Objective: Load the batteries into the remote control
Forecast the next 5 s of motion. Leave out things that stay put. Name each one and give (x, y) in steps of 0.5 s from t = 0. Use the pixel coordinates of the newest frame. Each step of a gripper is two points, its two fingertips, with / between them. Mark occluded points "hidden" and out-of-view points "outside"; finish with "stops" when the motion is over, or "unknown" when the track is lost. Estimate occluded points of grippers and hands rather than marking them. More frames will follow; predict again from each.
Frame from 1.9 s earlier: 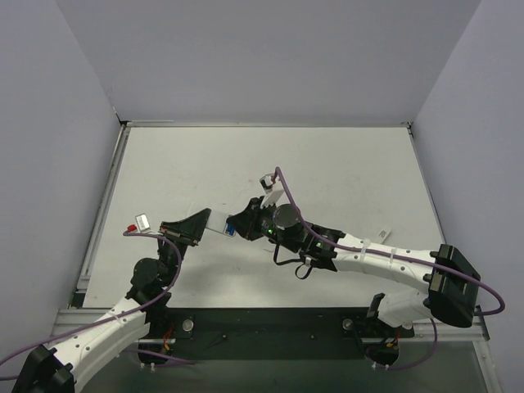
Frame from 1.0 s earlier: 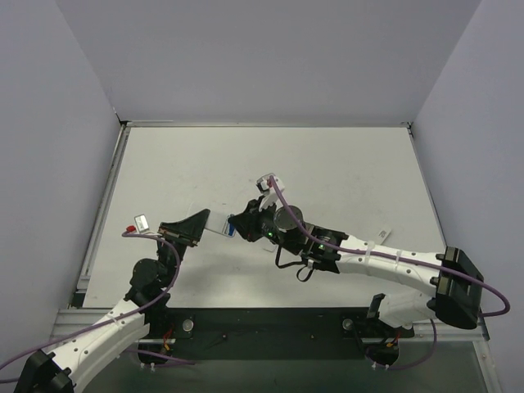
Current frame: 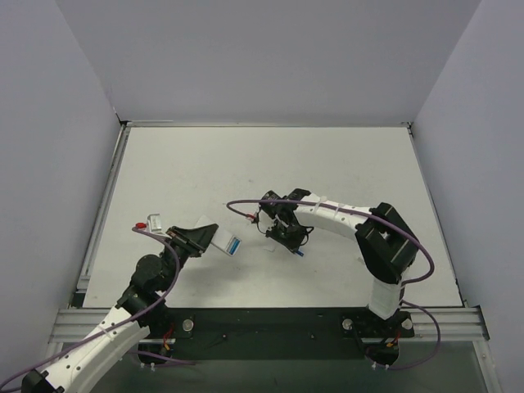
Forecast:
robot's left gripper: (213, 225)/(215, 224) (212, 227)/(214, 227) (212, 227)/(214, 227) (211, 227)/(214, 227) (214, 230)/(217, 229) (220, 235)/(222, 234) (217, 231)/(219, 230) stops
robot's right gripper: (294, 252)/(295, 249) (294, 258)/(298, 251) (291, 252)/(304, 242) (304, 258)/(316, 254) (301, 256)/(308, 254) (300, 257)/(305, 254) (304, 247)/(310, 243) (302, 238)/(309, 235) (299, 235)/(306, 236) (296, 242)/(303, 244) (296, 243)/(301, 244)

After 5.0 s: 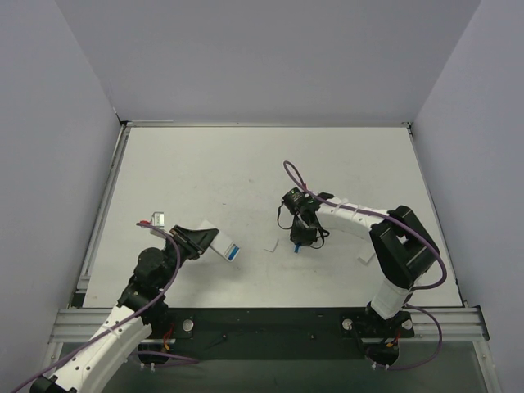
white remote control: (219, 241) (219, 234) (211, 224) (206, 220) (202, 216) (200, 216) (202, 217) (202, 216) (204, 217) (205, 219) (208, 222)
blue battery: (233, 253) (235, 245) (229, 233) (226, 229) (222, 223) (221, 222) (222, 223) (222, 223) hidden hidden hidden
blue battery: (297, 247) (286, 223) (245, 217) (229, 223) (226, 216) (221, 217) (218, 222) (219, 222) hidden hidden hidden
robot's left gripper: (214, 230)/(216, 229) (213, 223)/(214, 222) (204, 212)/(204, 211) (200, 208)/(200, 208) (194, 205)/(194, 205) (194, 204)/(194, 204) (195, 204)/(196, 204) (196, 204)/(196, 204) (197, 205)/(198, 205) (197, 207)/(198, 206) (199, 210)/(199, 209)
robot's right gripper: (297, 243)/(301, 244) (285, 217)/(288, 217) (242, 210)/(245, 209) (226, 215)/(229, 213) (225, 205)/(229, 204) (218, 207)/(221, 206) (218, 209)/(221, 208) (220, 210)/(225, 209) (218, 213)/(224, 213) (216, 214)/(230, 213) (212, 220)/(234, 211)

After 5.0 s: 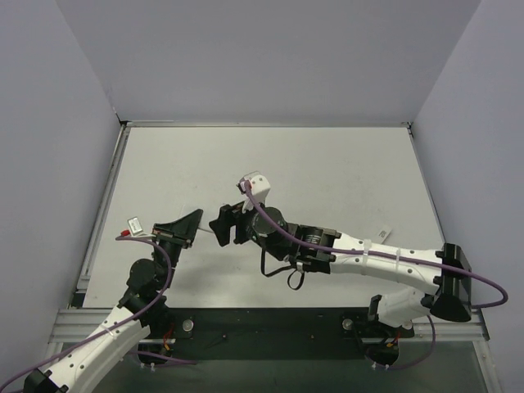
white remote control: (208, 222) (214, 226) (222, 233) stops
blue battery: hidden (232, 234) (238, 242) stops
blue battery: hidden (229, 232) (235, 240) stops
robot's left gripper: (199, 210)/(200, 209) (209, 216)/(210, 215) (217, 222)/(217, 220) stops
robot's right gripper: (212, 221)/(234, 211) (247, 216)/(253, 209) (244, 237)/(247, 233) (243, 235)/(246, 232) stops

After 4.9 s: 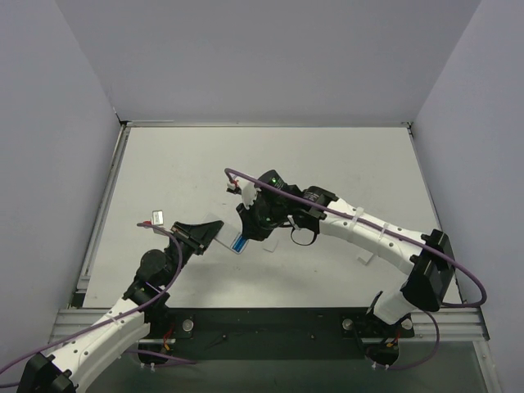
white remote control: (225, 234) (224, 233) (222, 232) (218, 230) (214, 227) stops
blue battery: (241, 244) (238, 246) (236, 245) (234, 243) (230, 240) stops
blue battery: (237, 242) (235, 244) (234, 243) (231, 241) (228, 238) stops
robot's left gripper: (220, 222)/(221, 221) (219, 221)/(220, 220) (217, 219)/(218, 219) (216, 217)/(218, 217) (211, 215)/(212, 214) (206, 213)/(206, 213) (207, 212)/(207, 212) (206, 211)/(206, 211) (206, 211)/(205, 211) (204, 211)/(204, 211) (208, 215)/(208, 214)
robot's right gripper: (242, 237)/(244, 236) (240, 240)/(241, 238) (237, 238)/(239, 237) (237, 239)/(238, 238) (228, 244)/(230, 243) (244, 232)/(257, 222) (228, 229)/(235, 224) (228, 228)/(230, 227) (228, 228)/(230, 227) (232, 225)/(241, 222) (238, 230)/(251, 220)

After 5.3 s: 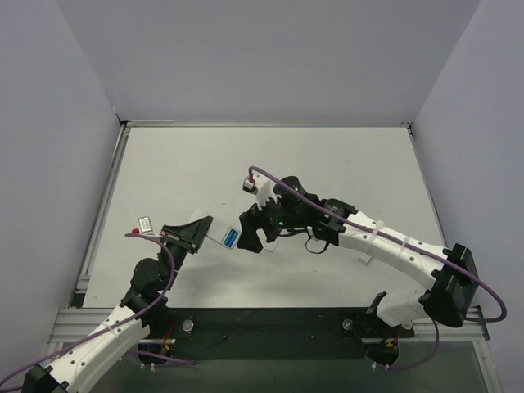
white remote control: (215, 228) (217, 233) (218, 235) (224, 246) (230, 256) (234, 260) stops
blue battery: (232, 238) (232, 244) hidden hidden hidden (251, 263) stops
blue battery: (229, 237) (228, 242) hidden hidden hidden (248, 262) stops
robot's left gripper: (210, 217)/(210, 216) (210, 220)/(211, 219) (211, 221)/(212, 219) (194, 226)/(204, 218) (138, 228)/(159, 219) (137, 233)/(162, 226) (137, 233)/(162, 226) (138, 233)/(163, 227) (140, 233)/(165, 227) (146, 233)/(171, 227) (158, 230)/(183, 227)
robot's right gripper: (238, 243)/(253, 225) (233, 257)/(247, 231) (224, 252)/(233, 234) (234, 255)/(242, 239) (243, 272)/(248, 257) (247, 272)/(252, 255) (255, 255)/(264, 234) (273, 246)/(283, 232) (272, 253)/(281, 239) stops

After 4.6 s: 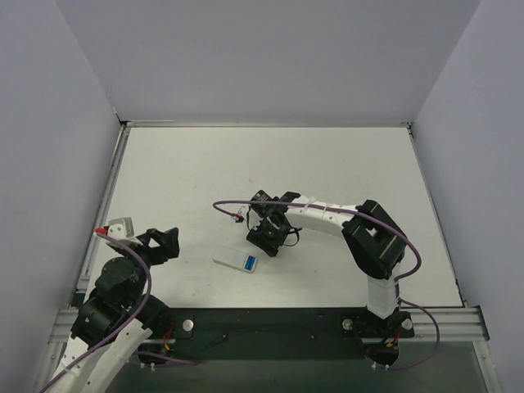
robot's left gripper: (150, 232)/(175, 227) (164, 230)/(188, 226) (187, 243)/(209, 238) (194, 253)/(215, 247) (188, 243)/(207, 236) stops
robot's right gripper: (271, 255)/(278, 242) (269, 253)/(277, 240) (268, 256)/(274, 245) (263, 257)/(266, 249) (246, 237)/(259, 224) (247, 233)/(261, 222) (275, 223)/(291, 213) (247, 226)/(274, 219) (246, 224)/(271, 220) (251, 223)/(267, 221) (254, 225)/(269, 223)

